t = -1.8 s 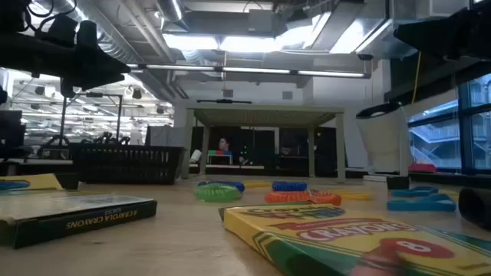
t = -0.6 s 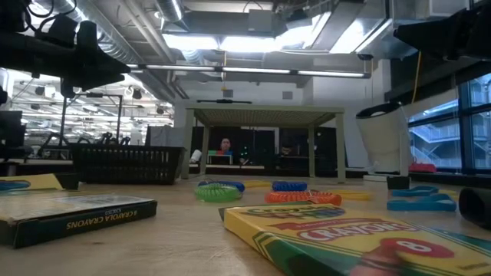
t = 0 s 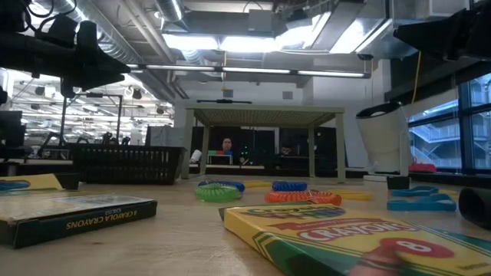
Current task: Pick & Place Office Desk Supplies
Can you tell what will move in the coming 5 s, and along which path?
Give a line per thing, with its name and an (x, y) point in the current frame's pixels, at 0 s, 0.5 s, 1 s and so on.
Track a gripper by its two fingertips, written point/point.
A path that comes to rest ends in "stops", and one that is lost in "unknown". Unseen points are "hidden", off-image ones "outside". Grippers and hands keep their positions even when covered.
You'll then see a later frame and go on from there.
robot's left gripper: (125, 78)/(131, 71) (125, 78)/(131, 71) (134, 55)/(133, 46) (142, 43)/(138, 30) (153, 25)/(148, 13) (178, 29)/(175, 18) (204, 58)/(207, 50) (219, 84)/(222, 77) (170, 85)/(164, 63) (105, 120)/(77, 109) (71, 176)/(47, 174)
robot's right gripper: (399, 28)/(395, 31) (401, 25)/(396, 29) (407, 13)/(398, 25) (402, 18)/(392, 33) (389, 17)/(382, 31) (366, 23)/(365, 32) (349, 52)/(351, 57) (343, 67)/(346, 72) stops

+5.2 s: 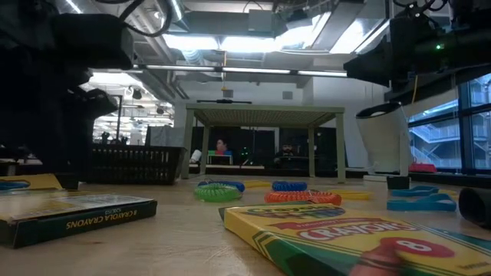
black fabric loop: (64, 181) (64, 181) (64, 180) (62, 173) (138, 99) (168, 39) (143, 52) (131, 93) hidden hidden hidden
robot's left gripper: (82, 169)/(59, 168) (51, 173)/(26, 171) (51, 199)/(25, 204) (45, 186)/(44, 187) (141, 110)/(141, 110) (172, 39)/(172, 40) (137, 64)/(137, 64) (132, 105)/(132, 105) (118, 129)/(121, 131) (128, 129)/(132, 130) (141, 115)/(143, 110)

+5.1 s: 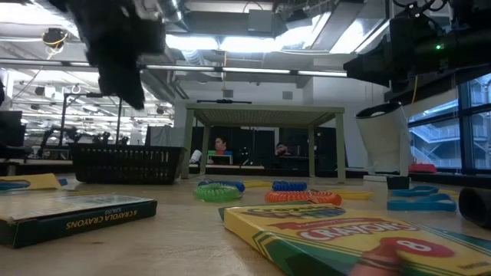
blue rubber band: (23, 185) (23, 185) (24, 185) (24, 185) (52, 176) (115, 108) (150, 53) (130, 75) (114, 101) (115, 126) hidden
robot's left gripper: (138, 104)/(138, 98) (91, 98)/(80, 86) (44, 185)/(21, 190) (52, 189)/(33, 195) (51, 191)/(50, 191) (155, 75)/(155, 75) (173, 51)/(173, 51) (143, 56)/(143, 56) (129, 101)/(129, 101) (129, 119)/(131, 120) (139, 111)/(146, 112)

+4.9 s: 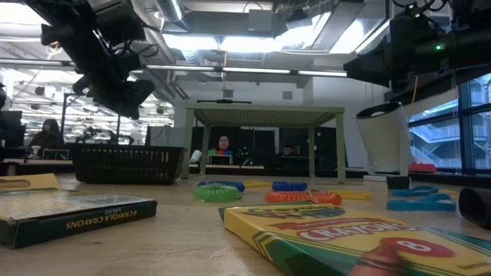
yellow rubber band: (11, 184) (11, 184) (11, 184) (11, 184) (11, 184) (11, 184) (11, 184) (11, 184) (52, 148) (150, 55) (154, 52)
robot's left gripper: (132, 116)/(139, 117) (150, 110)/(153, 104) (110, 86)/(106, 69) (35, 143)/(21, 131) (15, 178)/(6, 181) (21, 185)/(13, 190) (15, 186)/(11, 191) (19, 189)/(19, 189) (71, 135)/(71, 135) outside outside
robot's right gripper: (343, 68)/(346, 75) (343, 68)/(346, 75) (343, 68)/(346, 75) (348, 81)/(355, 87) stops

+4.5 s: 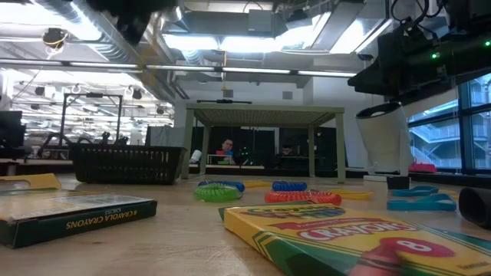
yellow rubber band: (150, 55) (154, 52) (159, 49) (159, 55) (143, 98) hidden hidden hidden hidden hidden hidden
robot's left gripper: outside outside (174, 24)/(174, 24) (163, 51)/(163, 52) (150, 100)/(150, 100) (126, 110)/(127, 110) (123, 108)/(130, 111) (137, 117)/(144, 117) (177, 83)/(180, 77) (182, 72)/(185, 66) (181, 73)/(184, 68)
robot's right gripper: (348, 83)/(354, 89) (348, 83)/(355, 90) (348, 82)/(355, 90) (348, 82)/(355, 90) (348, 83)/(355, 90) (348, 83)/(355, 90) (348, 83)/(355, 90) (344, 76)/(346, 86) (371, 131)/(369, 137) (392, 157)/(386, 159) (402, 187)/(397, 185)

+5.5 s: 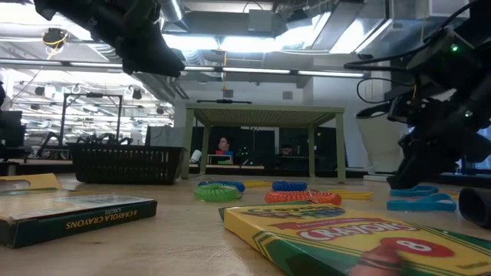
black fabric loop: (397, 182) (367, 127) (331, 69) (279, 14) (245, 15) (243, 15) (241, 15) (242, 17) (241, 14) (223, 77) (176, 108)
robot's left gripper: (180, 75)/(183, 69) (180, 76)/(183, 71) (208, 71)/(210, 67) (244, 48)/(248, 40) (250, 41)/(253, 33) (253, 30)/(252, 22) (253, 26)/(253, 26) (252, 32)/(252, 32) (253, 28)/(253, 28) (233, 96)/(234, 96) (176, 112)/(177, 112)
robot's right gripper: (397, 189)/(393, 187) (372, 164)/(372, 164) (325, 46)/(325, 46) (275, 6)/(275, 7) (235, 9)/(235, 10) (234, 8)/(234, 8) (234, 8)/(234, 10) (247, 13)/(245, 27) (295, 49)/(294, 62) (302, 64)/(302, 73) (305, 62)/(304, 70)

